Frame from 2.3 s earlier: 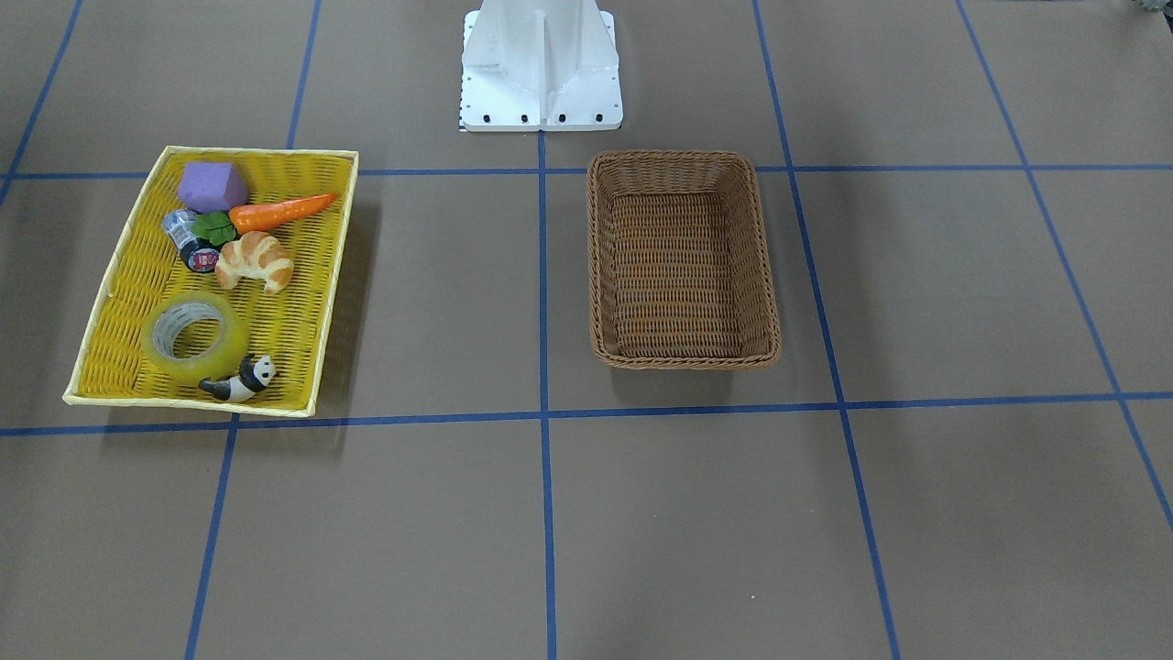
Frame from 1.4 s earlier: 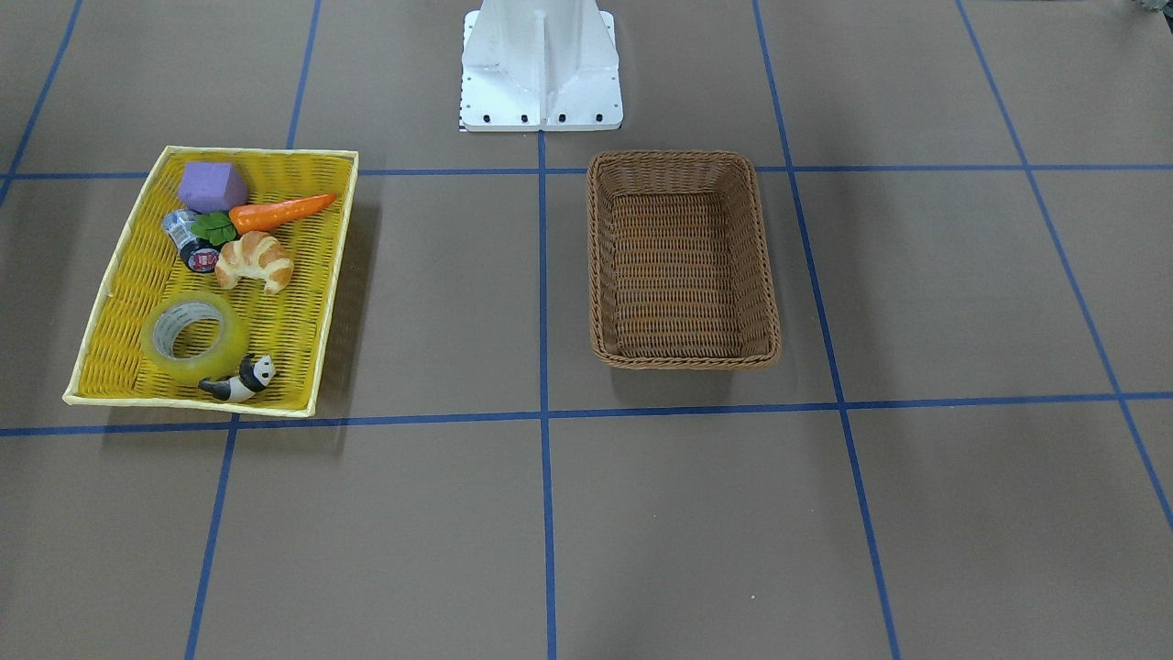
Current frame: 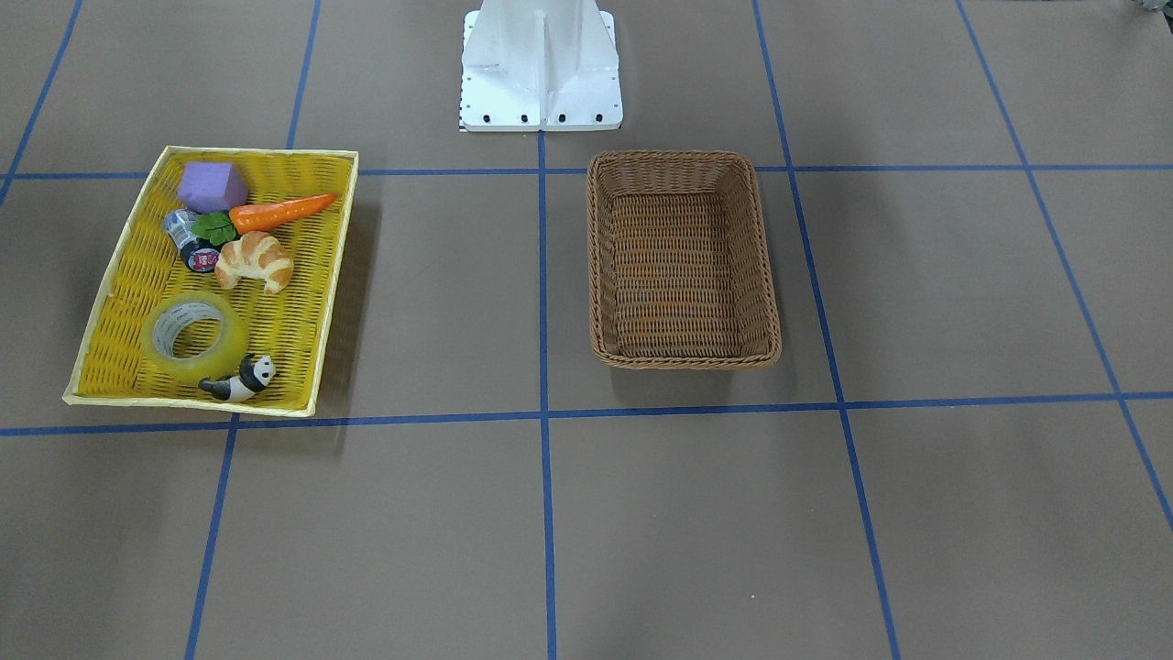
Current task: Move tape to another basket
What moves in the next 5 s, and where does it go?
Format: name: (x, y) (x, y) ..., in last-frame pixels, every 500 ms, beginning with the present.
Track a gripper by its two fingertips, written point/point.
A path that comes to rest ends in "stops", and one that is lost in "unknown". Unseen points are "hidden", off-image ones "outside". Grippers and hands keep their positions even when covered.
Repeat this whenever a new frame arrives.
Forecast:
yellow tape roll: (194, 337) (194, 337) (194, 337) (194, 337) (202, 330) (235, 317) (296, 298) (368, 272) (458, 202) (520, 138) (547, 103)
robot's left gripper: outside outside outside outside outside outside outside (1138, 285)/(1089, 274) (983, 255)/(958, 231) (802, 203)/(797, 158) (682, 146)/(689, 92)
robot's right gripper: outside (119, 336)/(41, 366) (175, 335)/(105, 365) (190, 336)/(125, 363) (178, 345)/(157, 354) (182, 323)/(166, 332) (243, 313)/(228, 322) (357, 278)/(344, 286) (452, 214)/(442, 225) (500, 151)/(492, 165) (549, 101)/(541, 117)

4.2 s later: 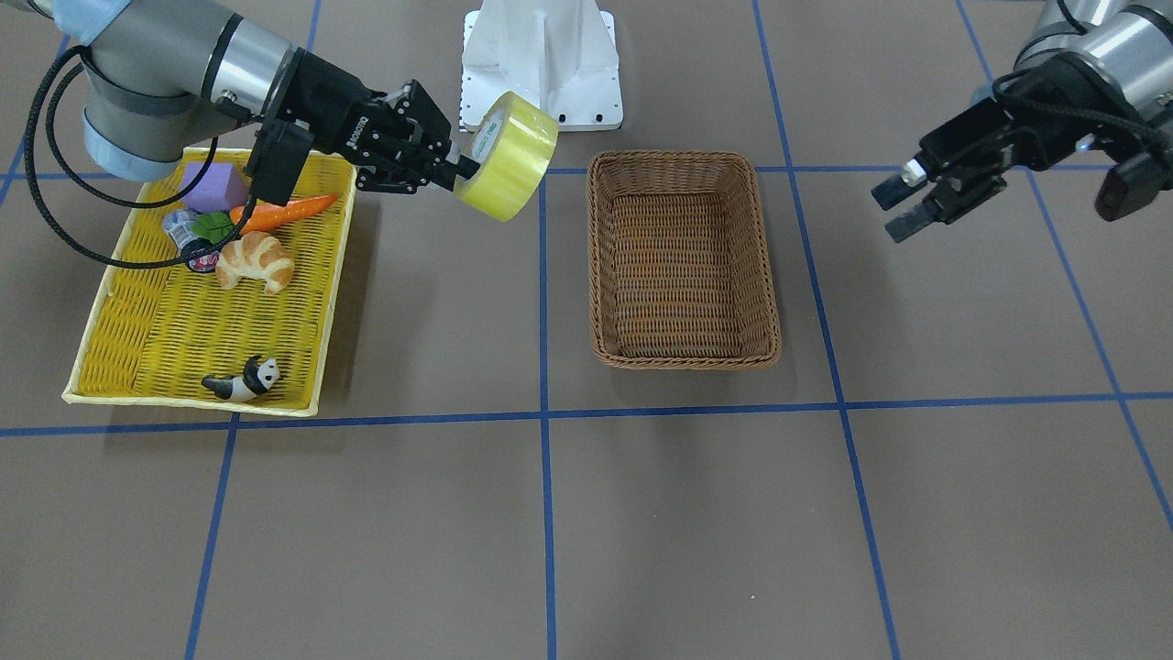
yellow tape roll: (506, 156) (533, 121) (560, 86) (583, 57) (584, 57) (585, 57) (592, 83) (600, 112) (628, 155) (659, 199) (663, 218)
robot's left gripper: (904, 230)/(888, 195) (730, 176)/(732, 125) (653, 128)/(658, 73) (624, 107)/(625, 55) (605, 67)/(605, 14) (587, 42)/(586, 28) (589, 29)/(589, 16) (597, 80)/(594, 70) (615, 145)/(604, 138) (650, 185)/(636, 181) (664, 212)/(650, 210)
robot's right gripper: (479, 180)/(470, 192) (526, 126)/(517, 141) (559, 83)/(551, 99) (561, 85)/(554, 102) (562, 94)/(554, 111) (570, 70)/(548, 119) (523, 93)/(491, 157) (377, 187)/(331, 248) (205, 307)/(127, 360) (70, 358)/outside outside

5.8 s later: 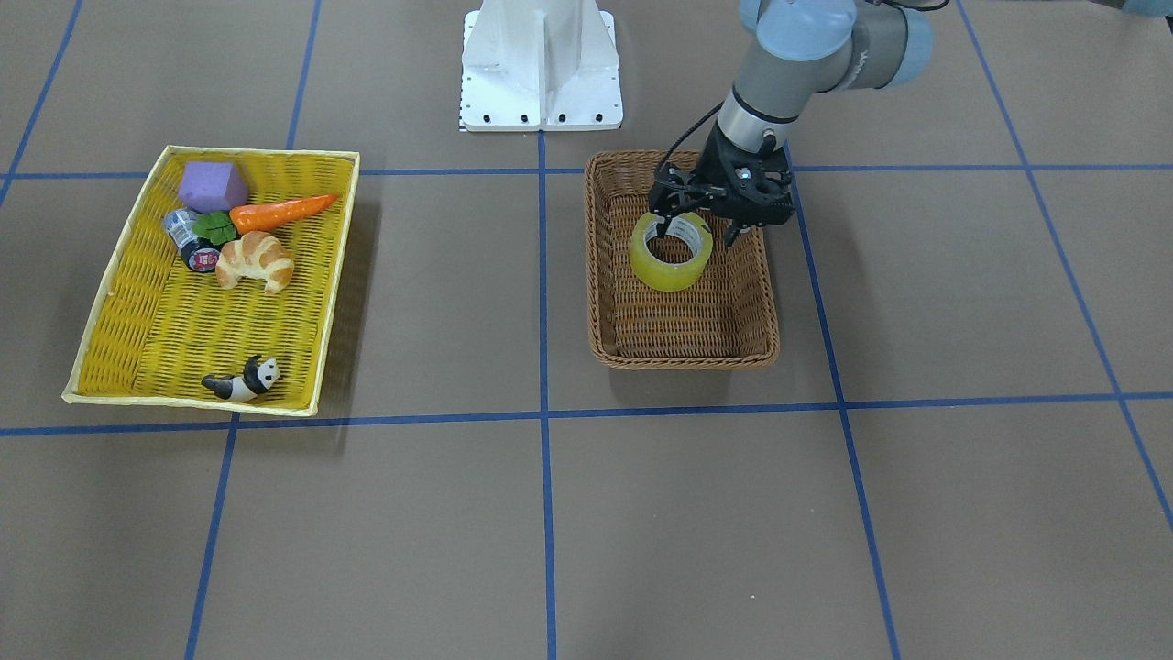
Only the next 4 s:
robot's left gripper: (741, 243)/(678, 234) (945, 270)/(872, 255) outside/(1132, 250) outside outside outside outside outside outside

